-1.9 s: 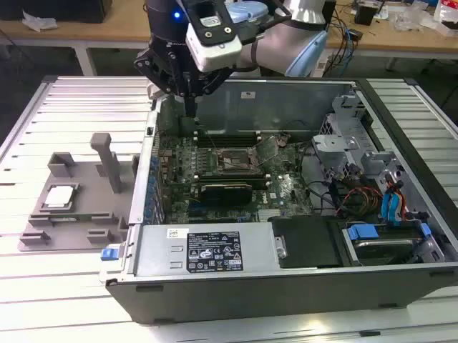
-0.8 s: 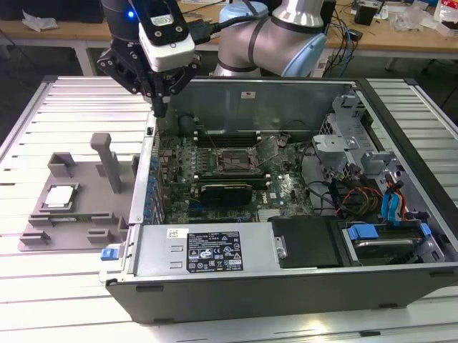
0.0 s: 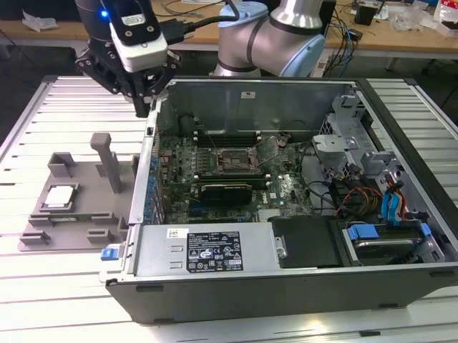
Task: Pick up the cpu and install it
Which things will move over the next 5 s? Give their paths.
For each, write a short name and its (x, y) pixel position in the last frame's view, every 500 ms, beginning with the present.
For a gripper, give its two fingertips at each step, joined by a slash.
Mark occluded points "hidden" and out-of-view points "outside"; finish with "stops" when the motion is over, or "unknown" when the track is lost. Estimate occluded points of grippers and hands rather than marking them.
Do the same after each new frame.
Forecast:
gripper: (149, 118)/(148, 118) (138, 119)/(138, 119) (129, 119)/(129, 119) (120, 119)/(120, 119) (113, 119)/(113, 119) (102, 120)/(102, 120) (93, 120)/(93, 120) (88, 120)/(88, 120) (82, 120)/(82, 120) (75, 120)/(74, 120) (67, 120)/(67, 120)

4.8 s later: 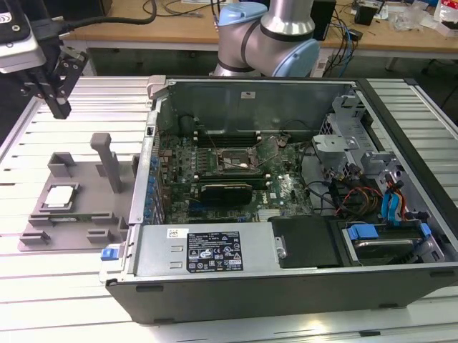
gripper: (71, 120)/(71, 120) (63, 121)/(63, 121) (55, 121)/(54, 121) (46, 121)/(46, 121) (38, 121)/(38, 121) (31, 122)/(31, 122) (25, 122)/(25, 122) (23, 122)/(22, 122) (22, 122)/(21, 122) (21, 122)/(20, 122) (22, 123)/(17, 123)

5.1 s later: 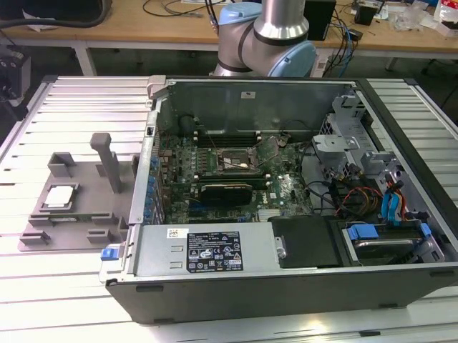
gripper: (25, 123)/(13, 122) (32, 122)/(1, 122) (31, 126)/outside (32, 125)/(0, 127) (34, 124)/outside (35, 125)/outside (36, 128)/(0, 130) (37, 130)/(1, 131) (39, 132)/(3, 134) (40, 134)/(5, 136) (42, 136)/(6, 138)

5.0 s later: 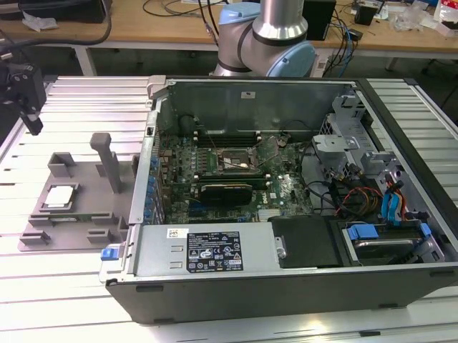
gripper: (42, 136)/(6, 138) (43, 138)/(8, 140) (44, 141)/(9, 142) (46, 143)/(11, 144) (47, 145)/(12, 146) (48, 146)/(14, 148) (49, 148)/(15, 150) (50, 150)/(17, 152) (51, 152)/(18, 153) stops

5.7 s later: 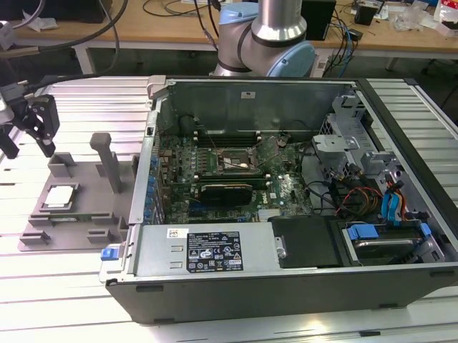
gripper: (55, 158)/(22, 159) (56, 159)/(23, 161) (57, 161)/(25, 163) (58, 163)/(26, 165) (59, 164)/(27, 166) (60, 166)/(29, 168) (61, 168)/(30, 170) (62, 170)/(31, 172) (63, 171)/(32, 173) stops

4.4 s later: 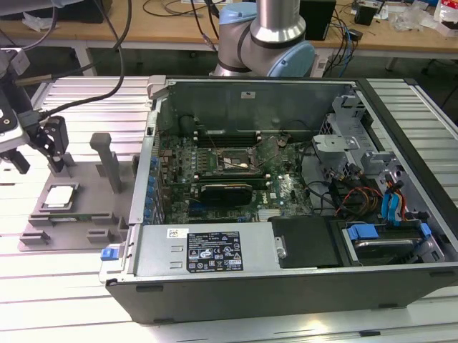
gripper: (63, 172)/(33, 173) (64, 173)/(34, 175) (65, 174)/(34, 176) (65, 174)/(35, 176) (65, 175)/(35, 177) (65, 175)/(35, 177) (66, 176)/(36, 178) (66, 177)/(36, 178) (67, 178)/(37, 179) (68, 179)/(38, 181) (69, 181)/(40, 183)

